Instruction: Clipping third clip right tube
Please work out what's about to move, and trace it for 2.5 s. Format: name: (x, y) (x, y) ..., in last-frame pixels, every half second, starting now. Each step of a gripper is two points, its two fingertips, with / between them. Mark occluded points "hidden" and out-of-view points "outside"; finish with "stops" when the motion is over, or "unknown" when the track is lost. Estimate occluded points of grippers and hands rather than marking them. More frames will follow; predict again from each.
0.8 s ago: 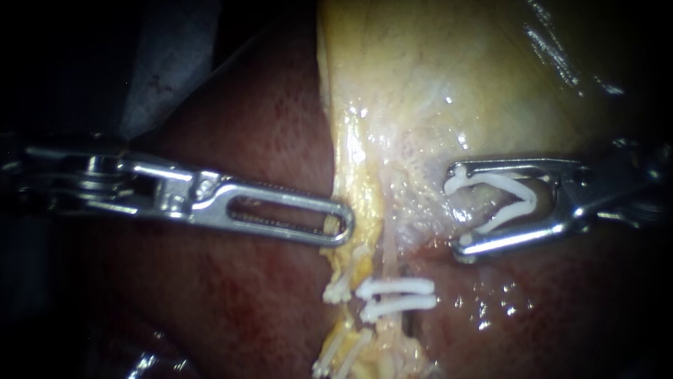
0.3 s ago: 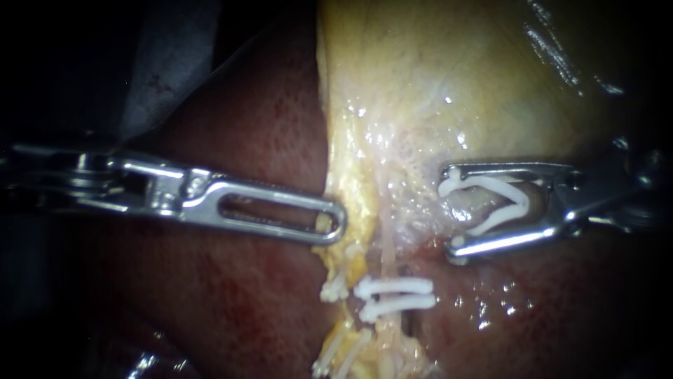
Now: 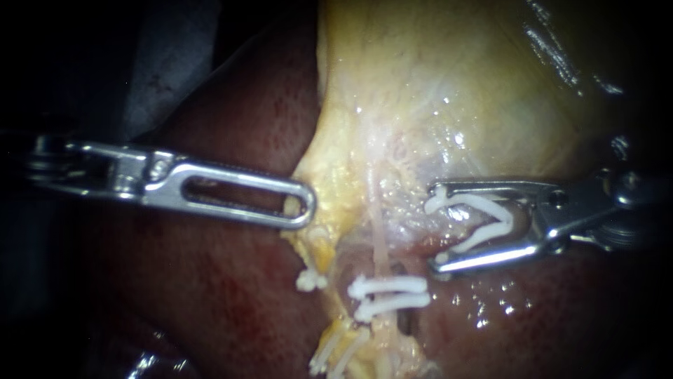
white surgical clip: (473, 223) (442, 237) (408, 244) (386, 245) (364, 245) (346, 245)
yellowish gallbladder: (446, 115) (434, 112) (432, 112) (429, 112) (425, 112) (423, 113)
left gripper: (314, 207)/(311, 211) (276, 192)/(272, 196) (276, 196)/(272, 200) (276, 198)/(273, 202) stops
right gripper: (430, 191)/(432, 268) (401, 205)/(401, 281) (366, 215)/(367, 287) (346, 216)/(345, 287) (326, 216)/(323, 287) (310, 217)/(306, 286)

